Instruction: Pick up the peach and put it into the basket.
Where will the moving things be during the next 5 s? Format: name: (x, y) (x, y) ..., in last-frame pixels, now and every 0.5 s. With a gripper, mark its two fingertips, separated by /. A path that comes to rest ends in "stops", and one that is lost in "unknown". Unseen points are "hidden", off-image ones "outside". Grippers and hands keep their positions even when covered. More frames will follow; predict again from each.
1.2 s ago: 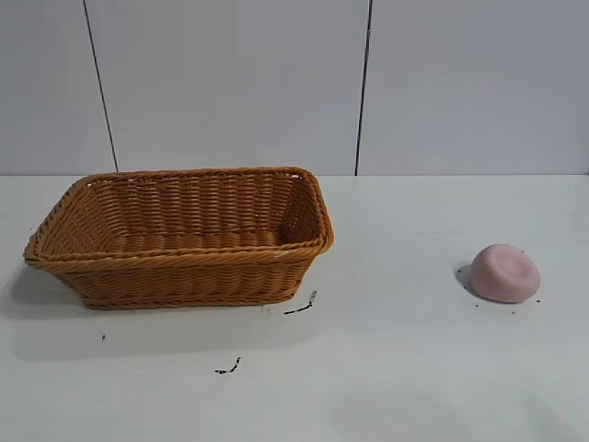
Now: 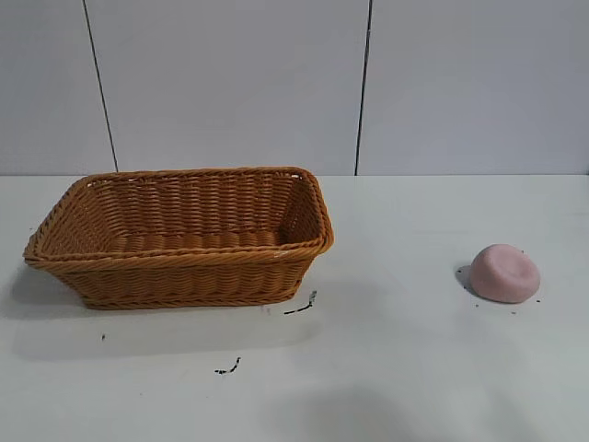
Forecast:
pink peach: (504, 274) (504, 274) (504, 274) (504, 274) (508, 271) (512, 251) (503, 138) (399, 66) (249, 117) (223, 211) (214, 245)
black gripper: outside (550, 159)/(587, 162) (482, 222)/(569, 226) (462, 272)/(549, 273) (481, 271)/(535, 265) (499, 253)/(530, 241) (491, 141)/(523, 126) (387, 71)/(419, 53) (238, 123)/(265, 106) (210, 218)/(237, 200) (182, 228)/(253, 204)

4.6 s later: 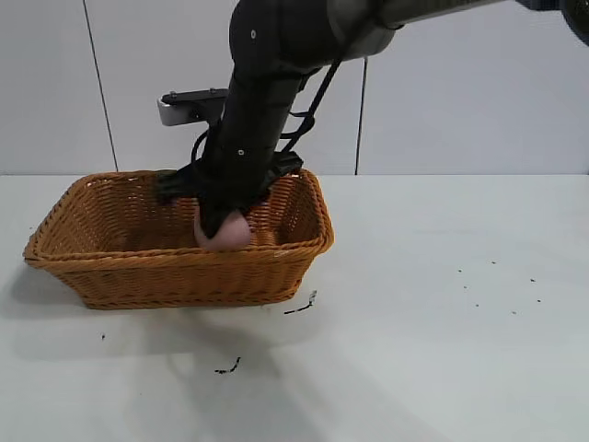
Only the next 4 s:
pink peach: (223, 230) (212, 248) stops
black gripper: (209, 238)/(237, 219) (181, 224)/(260, 199) (287, 171)/(367, 156) (392, 118)/(473, 114) (462, 87)/(546, 89) (502, 86)/(571, 89) (551, 84)/(587, 87) outside outside

